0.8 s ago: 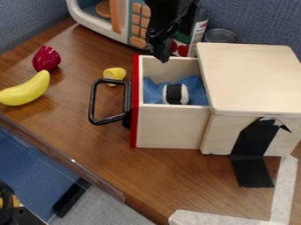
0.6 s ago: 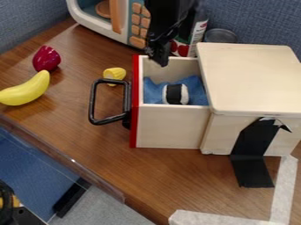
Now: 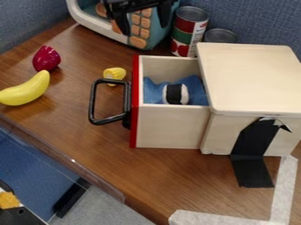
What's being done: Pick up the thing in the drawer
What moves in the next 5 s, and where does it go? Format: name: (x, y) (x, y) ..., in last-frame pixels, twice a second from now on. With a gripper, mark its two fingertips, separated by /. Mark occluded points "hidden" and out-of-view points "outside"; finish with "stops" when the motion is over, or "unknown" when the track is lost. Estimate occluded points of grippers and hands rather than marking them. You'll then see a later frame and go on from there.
black and white toy sushi roll: (175, 94) (175, 94) (175, 94) (175, 94) (175, 94) (175, 94) (175, 95) (168, 93) (164, 54) (145, 43) (114, 62)
yellow toy corn piece: (114, 76) (114, 76) (114, 76) (114, 76) (114, 76) (114, 76) (114, 76) (114, 76) (114, 76) (114, 76) (105, 79)
black robot gripper: (165, 27)/(127, 35) (174, 11)/(142, 14) (178, 36)/(160, 26) (174, 63)/(163, 48) (163, 93)/(158, 75) (178, 99)/(171, 83) (181, 106)/(175, 89) (172, 103)/(166, 89) (170, 61)/(161, 49) (153, 48)/(139, 41) (123, 69)/(106, 63)

